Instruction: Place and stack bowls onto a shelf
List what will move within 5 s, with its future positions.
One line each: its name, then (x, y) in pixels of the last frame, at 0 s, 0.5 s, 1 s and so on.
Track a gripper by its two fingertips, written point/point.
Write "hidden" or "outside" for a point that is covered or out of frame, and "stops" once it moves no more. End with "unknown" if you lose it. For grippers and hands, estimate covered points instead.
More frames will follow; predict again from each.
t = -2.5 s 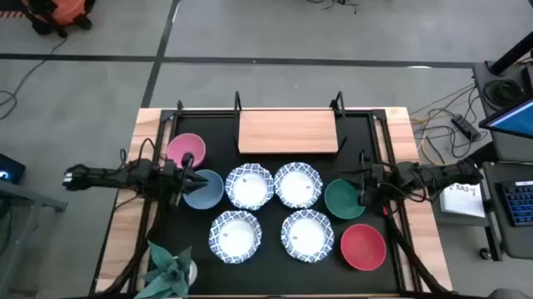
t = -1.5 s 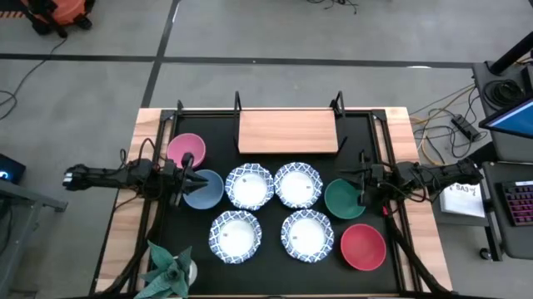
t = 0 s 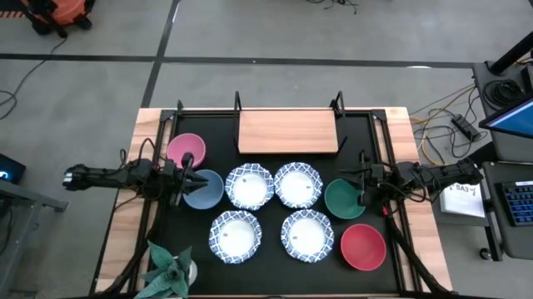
left gripper: (208, 180)/(208, 183) (208, 180)/(208, 183) (208, 180)/(208, 183) (203, 175)/(203, 177) (195, 168)/(195, 171) (186, 146)/(187, 149) (184, 152)/(184, 156) (204, 161)/(204, 164) (215, 163)/(215, 168) (220, 162)/(220, 166) (217, 160)/(217, 164)
right gripper: (339, 172)/(340, 176) (339, 172)/(340, 176) (339, 172)/(340, 176) (342, 165)/(342, 169) (345, 156)/(345, 160) (324, 152)/(324, 157) (308, 158)/(307, 164) (288, 165)/(288, 171) (275, 172)/(276, 178) (272, 169)/(275, 180) (271, 167)/(275, 180)

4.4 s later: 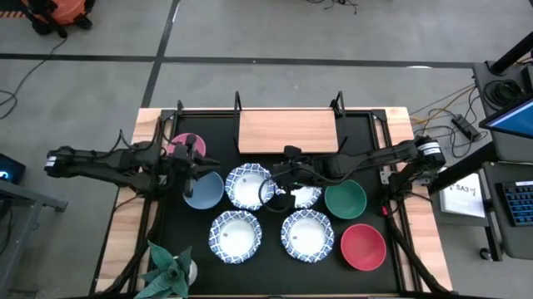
blue-and-white patterned dish: (250, 186) (250, 186) (250, 186) (250, 186) (250, 186) (250, 186) (249, 185) (252, 176) (266, 139) (266, 129) (266, 129)
right gripper: (272, 170)/(275, 180) (272, 166)/(275, 180) (270, 168)/(276, 181) (267, 171)/(276, 181) (265, 175)/(275, 179) (266, 177)/(272, 179) (266, 176)/(271, 176) (269, 165)/(273, 165) (283, 129)/(287, 129) (283, 120)/(287, 120) (281, 120)/(288, 120)

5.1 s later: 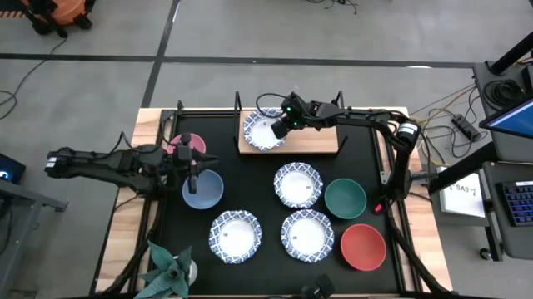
pink bowl: (187, 151) (187, 151) (187, 151) (187, 151) (187, 151) (187, 151) (187, 151) (187, 152) (187, 140) (227, 129) (265, 119)
left gripper: (219, 157)/(219, 162) (220, 154)/(220, 159) (225, 159)/(225, 164) (214, 158)/(213, 166) (201, 152)/(201, 166) (194, 151)/(195, 167) (191, 154)/(193, 168) (192, 160)/(193, 165) (191, 149)/(192, 154) (228, 145)/(230, 149) (266, 140)/(268, 143)
right gripper: (281, 120)/(289, 120) (283, 115)/(293, 117) (285, 151)/(291, 163) (296, 167)/(298, 180) (303, 169)/(303, 181) (309, 168)/(309, 180) (311, 168)/(311, 180) (311, 168)/(311, 180) (312, 169)/(312, 181) (324, 172)/(324, 185) (333, 175)/(333, 188)

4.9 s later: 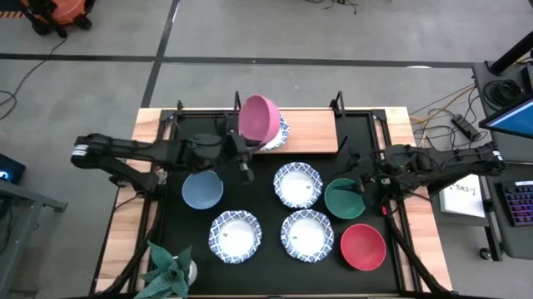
pink bowl: (259, 120) (290, 116) (303, 119) (305, 123) (308, 128) (309, 131) (309, 133) (309, 133) (309, 129) stops
left gripper: (258, 141)/(261, 145) (295, 135)/(297, 139) (309, 135)/(311, 139) (310, 137)/(314, 141) (311, 138)/(316, 144) (307, 138)/(311, 149) (291, 146)/(296, 159) (263, 158)/(263, 172) (240, 165)/(238, 180) (218, 174)/(212, 189) (212, 184)/(203, 193)
right gripper: (333, 175)/(333, 188) (334, 175)/(334, 188) (334, 175)/(334, 188) (334, 175)/(334, 188) (334, 175)/(334, 188) (332, 165)/(332, 178) (321, 157)/(321, 169) (308, 149)/(311, 158) (305, 143)/(309, 151) (313, 154)/(315, 164) (324, 160)/(325, 171)

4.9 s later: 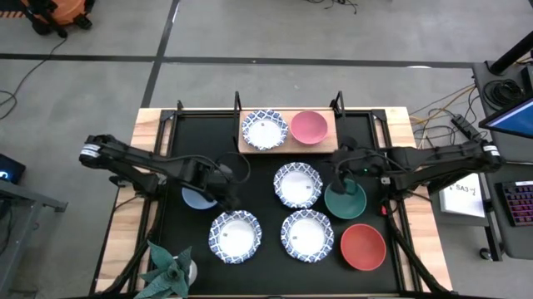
blue bowl: (203, 189) (203, 189) (202, 189) (213, 181) (252, 157) (293, 122) (303, 119) (310, 125) (311, 128) (307, 126) (307, 126)
left gripper: (212, 182)/(203, 194) (212, 191)/(204, 193) (212, 194)/(206, 193) (221, 189)/(217, 189) (250, 168)/(248, 169) (283, 132)/(282, 135) (293, 127)/(294, 131) (299, 127)/(300, 135) (296, 127)/(297, 141) (278, 141)/(278, 156) (258, 155)/(257, 167)
right gripper: (323, 160)/(325, 171) (325, 161)/(327, 172) (326, 161)/(327, 172) (327, 161)/(328, 172) (332, 162)/(332, 173) (341, 163)/(340, 173) (346, 168)/(347, 176) (347, 169)/(348, 177) (345, 165)/(345, 173) (329, 153)/(330, 161) (309, 135)/(310, 146)

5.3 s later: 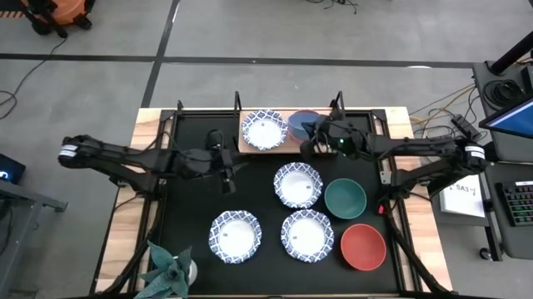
left gripper: (247, 154)/(247, 164) (245, 154)/(245, 164) (245, 154)/(245, 164) (245, 154)/(245, 164) (245, 154)/(245, 164) (245, 154)/(245, 164) (245, 154)/(245, 164) (245, 154)/(245, 164) (245, 154)/(245, 164) (246, 156)/(246, 166) (255, 170)/(253, 180)
right gripper: (301, 124)/(302, 139) (299, 127)/(301, 138) (304, 129)/(305, 139) (312, 126)/(316, 135) (317, 123)/(323, 130) (317, 123)/(324, 128) (317, 122)/(325, 125) (319, 121)/(325, 123) (318, 121)/(326, 124) (315, 128)/(323, 134) (315, 156)/(321, 164)

